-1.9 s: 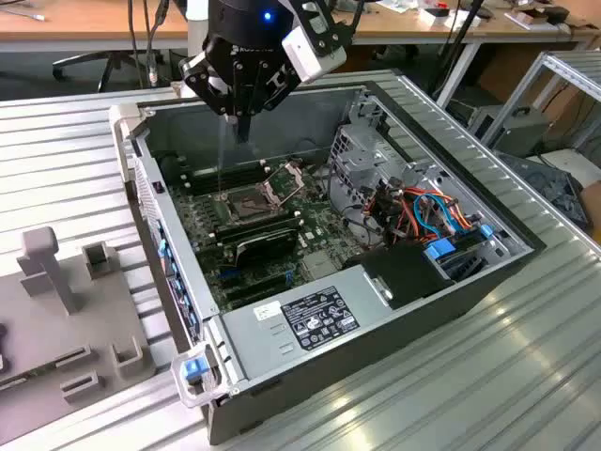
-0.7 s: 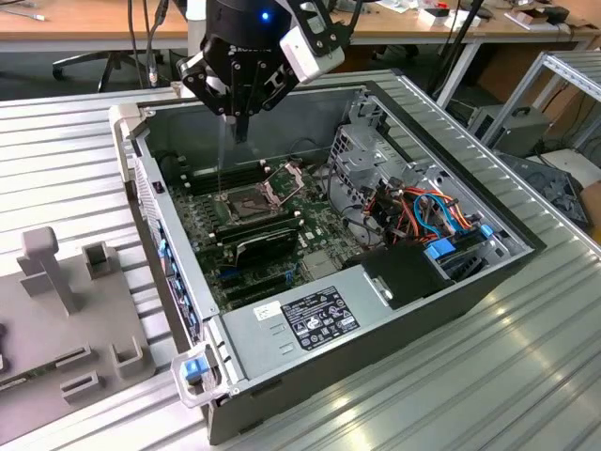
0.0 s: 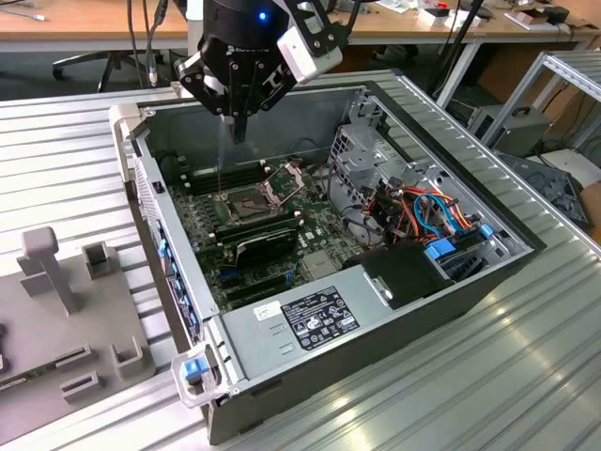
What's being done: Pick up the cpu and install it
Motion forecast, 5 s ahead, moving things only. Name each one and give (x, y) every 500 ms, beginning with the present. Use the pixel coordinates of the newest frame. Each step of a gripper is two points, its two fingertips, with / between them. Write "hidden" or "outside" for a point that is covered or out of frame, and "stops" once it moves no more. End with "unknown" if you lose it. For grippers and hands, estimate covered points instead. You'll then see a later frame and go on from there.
gripper: (236, 139)/(236, 139) (235, 139)/(234, 140) (233, 140)/(233, 140) (232, 140)/(231, 140) (230, 140)/(230, 140) (229, 140)/(229, 141) (227, 141)/(226, 141) (224, 141)/(223, 141) (220, 142)/(220, 142) (216, 143)/(216, 143) (213, 143)/(212, 143)

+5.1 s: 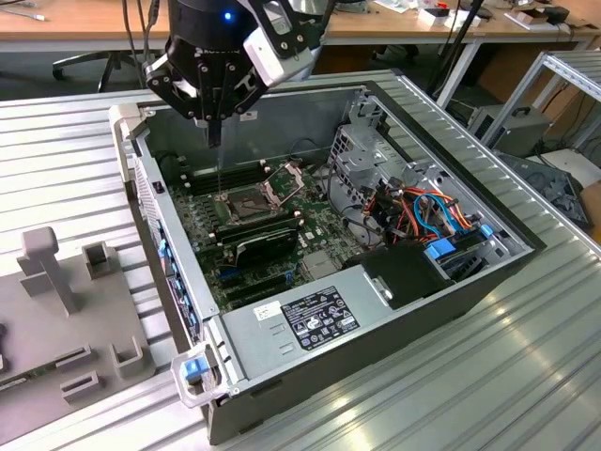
gripper: (212, 143)/(212, 143) (210, 144)/(210, 144) (208, 144)/(207, 144) (205, 145)/(204, 145) (202, 145)/(202, 146) (200, 146)/(199, 146) (197, 147)/(197, 147) (193, 147)/(192, 147) (188, 148)/(187, 148) (184, 149)/(183, 149) (179, 150)/(179, 150)

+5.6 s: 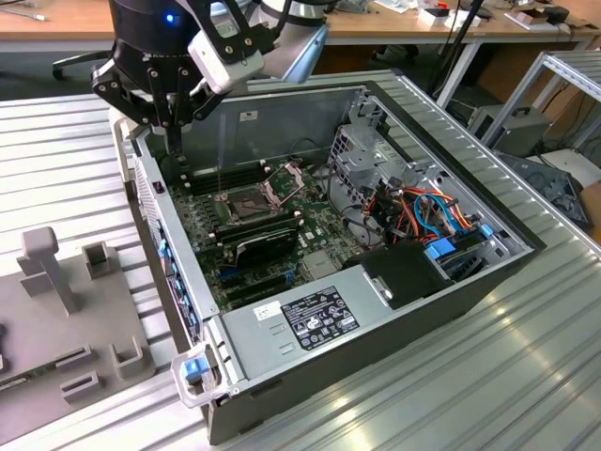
gripper: (174, 151)/(174, 151) (171, 151)/(171, 152) (167, 152)/(167, 152) (163, 153)/(162, 153) (159, 154)/(158, 154) (155, 155)/(154, 155) (150, 156)/(149, 156) (144, 157)/(144, 157) (138, 158)/(138, 158) (133, 159)/(132, 159) (126, 160)/(126, 160)

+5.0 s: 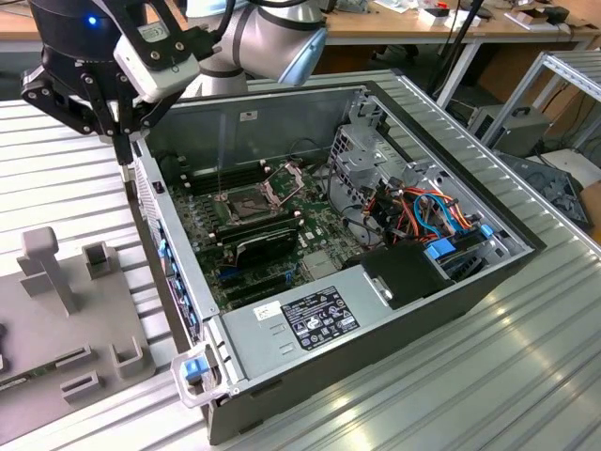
gripper: (126, 160)/(126, 160) (120, 161)/(119, 161) (113, 163)/(112, 163) (104, 164)/(103, 164) (94, 166)/(93, 166) (85, 168)/(85, 168) (75, 170)/(74, 170) (69, 171)/(68, 171) (59, 173)/(58, 173) (51, 174)/(51, 174) (43, 175)/(43, 176)

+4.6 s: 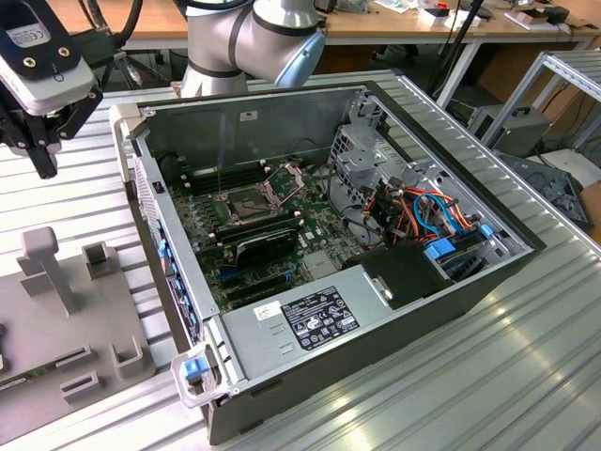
gripper: (50, 174)/(49, 174) (42, 176)/(41, 176) (34, 177)/(34, 177) (26, 179)/(26, 179) (18, 180)/(17, 180) (4, 183)/(4, 183) outside outside outside outside outside

